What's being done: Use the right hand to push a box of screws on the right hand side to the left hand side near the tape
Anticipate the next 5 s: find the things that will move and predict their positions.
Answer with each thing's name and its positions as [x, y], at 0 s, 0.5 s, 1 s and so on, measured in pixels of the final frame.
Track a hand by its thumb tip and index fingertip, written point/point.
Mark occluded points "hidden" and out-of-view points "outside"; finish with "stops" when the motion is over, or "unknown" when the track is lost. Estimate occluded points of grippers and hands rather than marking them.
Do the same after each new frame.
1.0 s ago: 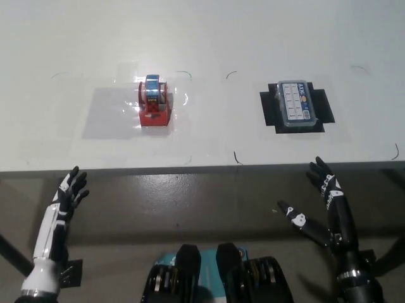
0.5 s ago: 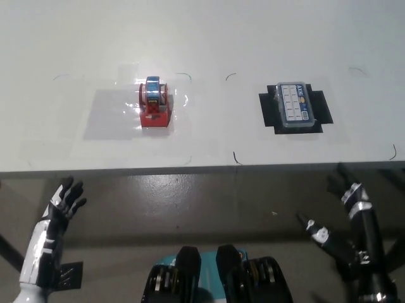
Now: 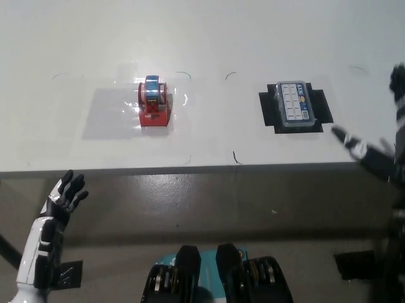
clear plastic screw box: [296, 104] [296, 104] [296, 104] [294, 104] [276, 106] [242, 112] [207, 120] [203, 121] [187, 126] [177, 129] [177, 130]
red tape dispenser: [153, 102] [153, 102] [153, 102] [153, 102] [153, 102] [153, 102] [153, 102] [153, 102] [150, 102] [143, 102] [142, 103]
left robot hand: [51, 203]/[71, 171] [51, 211]/[71, 180] [52, 222]/[72, 192] [52, 226]/[73, 194] [53, 227]/[74, 195] [54, 229]/[76, 198] [57, 234]/[79, 202] [59, 234]/[81, 202] [56, 229]/[79, 196] [53, 223]/[75, 191] [45, 215]/[67, 183]
right robot hand: [333, 129]/[401, 64] [314, 85]/[367, 34] [288, 89]/[327, 56] [276, 92]/[314, 67] [256, 90]/[293, 70] [227, 88]/[264, 76] [200, 88]/[237, 83] [202, 83]/[237, 86] [191, 84]/[225, 93] [183, 85]/[219, 93] [198, 78]/[247, 71]

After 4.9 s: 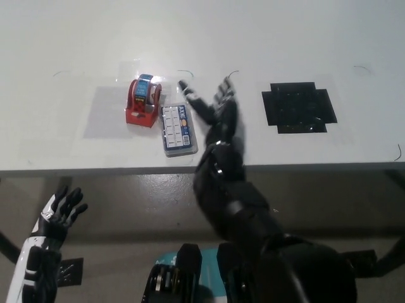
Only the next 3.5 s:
left robot hand: [43, 218]/[66, 187] [51, 201]/[73, 169] [45, 172]/[66, 143] [40, 159]/[60, 132] [43, 167]/[63, 141] [52, 179]/[71, 154] [53, 186]/[72, 161] [53, 186]/[72, 161]
right robot hand: [180, 82]/[227, 78] [270, 60]/[327, 40] [306, 169]/[354, 128] [310, 237]/[352, 181] [295, 246]/[334, 184] [297, 240]/[335, 179] [289, 242]/[325, 180] [285, 242]/[320, 179]

